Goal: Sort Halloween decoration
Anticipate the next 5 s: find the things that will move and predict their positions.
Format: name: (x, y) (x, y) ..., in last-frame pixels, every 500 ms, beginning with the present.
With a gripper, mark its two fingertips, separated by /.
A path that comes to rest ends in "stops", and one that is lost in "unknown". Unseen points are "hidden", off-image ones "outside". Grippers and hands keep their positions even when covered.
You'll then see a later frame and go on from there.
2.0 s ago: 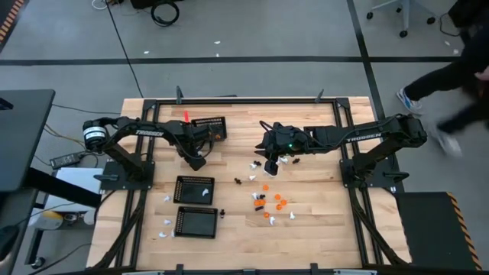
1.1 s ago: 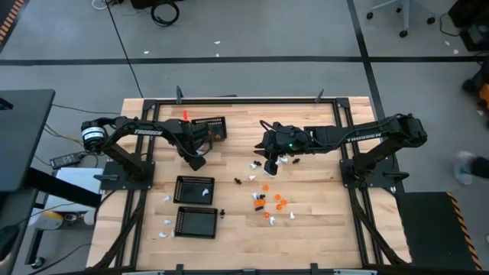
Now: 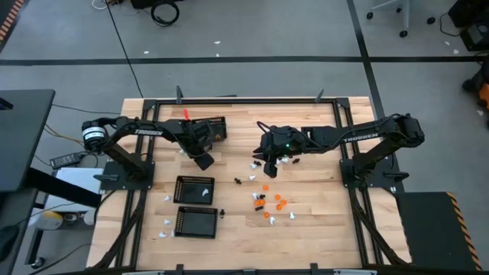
robot's left gripper: (204, 163)/(205, 164) (205, 163)/(207, 167) (213, 158)/(214, 163) (211, 160)/(212, 166) (209, 159)/(210, 167) (208, 160)/(210, 167) (209, 161)/(211, 167) (214, 156)/(216, 163) (209, 153)/(211, 159) (204, 160)/(206, 166) (202, 161)/(205, 166)
robot's right gripper: (253, 156)/(254, 152) (253, 158)/(254, 154) (252, 158)/(253, 154) (250, 156)/(252, 152) (250, 155)/(251, 151) (249, 155)/(251, 151) (249, 155)/(251, 151) (240, 176)/(241, 169) (236, 185)/(236, 174) (240, 186)/(239, 181) (241, 184)/(241, 184)

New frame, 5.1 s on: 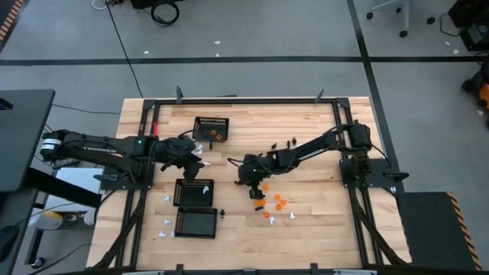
black toy spider: (237, 183) (218, 199) hidden hidden hidden (212, 219) stops
robot's left gripper: (202, 160)/(205, 165) (203, 148)/(207, 152) (189, 137)/(192, 142) (186, 135)/(189, 140) (186, 135)/(189, 140) (187, 135)/(190, 140) (192, 135)/(196, 140) stops
robot's right gripper: (240, 184)/(240, 183) (223, 198)/(223, 198) (206, 212)/(206, 211) (202, 218)/(202, 216) (210, 216)/(208, 211) (244, 181)/(244, 176) (261, 165)/(261, 157) (264, 173)/(263, 162) (266, 175)/(266, 167) (265, 175)/(265, 172) (256, 178)/(255, 175)

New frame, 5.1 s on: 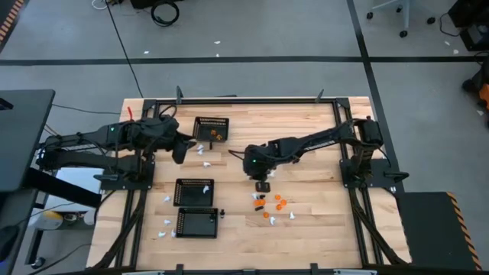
white toy ghost: hidden hidden (208, 185) (196, 193) stops
robot's left gripper: (193, 139)/(196, 144) (192, 169)/(192, 175) (181, 173)/(182, 180) (176, 171)/(179, 177) (177, 168)/(180, 174) (177, 166)/(181, 172) (177, 166)/(180, 173) (180, 166)/(183, 173) (185, 147)/(190, 153) (186, 135)/(192, 140) (186, 135)/(192, 140)
robot's right gripper: (250, 180)/(249, 177) (227, 179)/(227, 177) (201, 189)/(201, 186) (198, 198)/(198, 195) (203, 196)/(203, 191) (203, 179)/(203, 171) (225, 170)/(228, 160) (246, 166)/(249, 156) (274, 149)/(281, 141) (284, 144)/(292, 137) (284, 149)/(290, 144)

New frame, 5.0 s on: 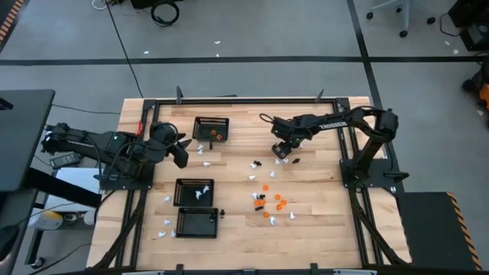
black toy spider: hidden hidden hidden hidden hidden (215, 197) hidden hidden (205, 223) stops
robot's left gripper: (186, 135)/(192, 140) (186, 135)/(192, 140) (186, 135)/(192, 140) (186, 135)/(192, 141) (187, 137)/(192, 142) (186, 140)/(191, 145) (183, 146)/(188, 151) (183, 147)/(188, 152) (184, 151)/(188, 156) stops
robot's right gripper: (284, 149)/(290, 144) (286, 150)/(288, 148) (278, 153)/(278, 153) (251, 163)/(252, 163) (224, 177)/(224, 177) (202, 206)/(202, 206) (203, 214)/(203, 213) (208, 220)/(207, 214) (226, 216)/(227, 210) (226, 218)/(226, 204) (221, 220)/(222, 206)

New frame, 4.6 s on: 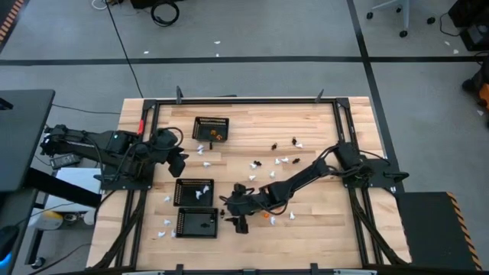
robot's right gripper: (224, 220)/(224, 205) (222, 220)/(222, 207) (222, 215)/(223, 210) (224, 221)/(224, 217) (226, 223)/(226, 212) (265, 210)/(265, 202) (267, 221)/(268, 209) (264, 221)/(266, 209) (264, 221)/(266, 209) (264, 220)/(266, 211) (266, 218)/(267, 214)

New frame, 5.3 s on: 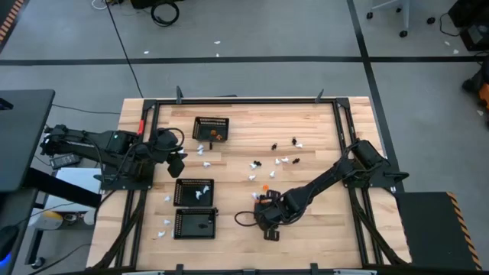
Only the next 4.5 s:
robot's left gripper: (183, 149)/(187, 155) (183, 149)/(187, 155) (183, 148)/(187, 154) (180, 137)/(186, 142) (181, 128)/(187, 133) (185, 135)/(191, 139) (185, 136)/(191, 140) stops
robot's right gripper: (263, 222)/(263, 216) (245, 208)/(246, 203) (233, 176)/(234, 172) (224, 147)/(226, 142) (215, 125)/(217, 121) (213, 131)/(216, 128) (214, 130)/(217, 123) (232, 159)/(233, 153) (266, 196)/(268, 188) (276, 201)/(279, 190)

